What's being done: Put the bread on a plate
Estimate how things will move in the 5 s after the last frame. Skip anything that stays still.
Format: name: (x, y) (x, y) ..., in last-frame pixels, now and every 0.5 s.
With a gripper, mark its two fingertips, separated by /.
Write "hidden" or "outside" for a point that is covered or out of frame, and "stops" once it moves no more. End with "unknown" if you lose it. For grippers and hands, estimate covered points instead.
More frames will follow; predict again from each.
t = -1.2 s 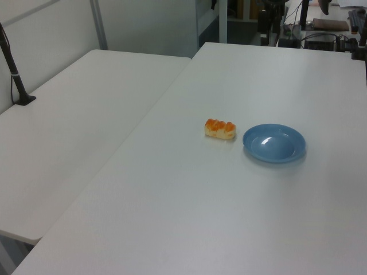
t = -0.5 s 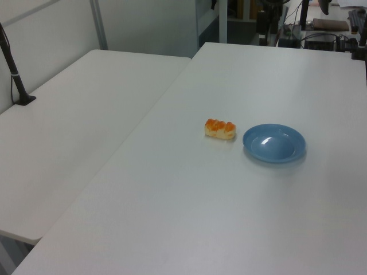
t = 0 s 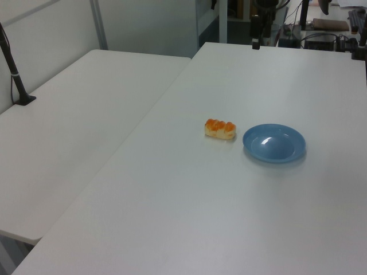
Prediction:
orange-topped bread roll: (220, 129) (220, 129) (220, 129) (220, 129) (220, 129) (222, 124) (246, 110) (272, 133) (272, 139) stops
gripper: (267, 38)/(257, 49) (257, 48)/(247, 60) (237, 78)/(228, 90) (228, 108)/(219, 120) (223, 125)/(215, 135) (218, 120)/(213, 126) (245, 109)/(240, 115) (271, 131)/(268, 138) (272, 135)/(268, 145) (272, 118)/(265, 132) (267, 76)/(258, 89)

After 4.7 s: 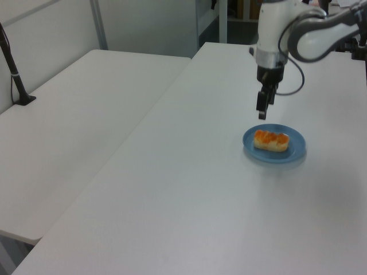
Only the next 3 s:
gripper: (271, 106)/(263, 120) (268, 60)/(258, 72) (275, 39)/(265, 50) stops

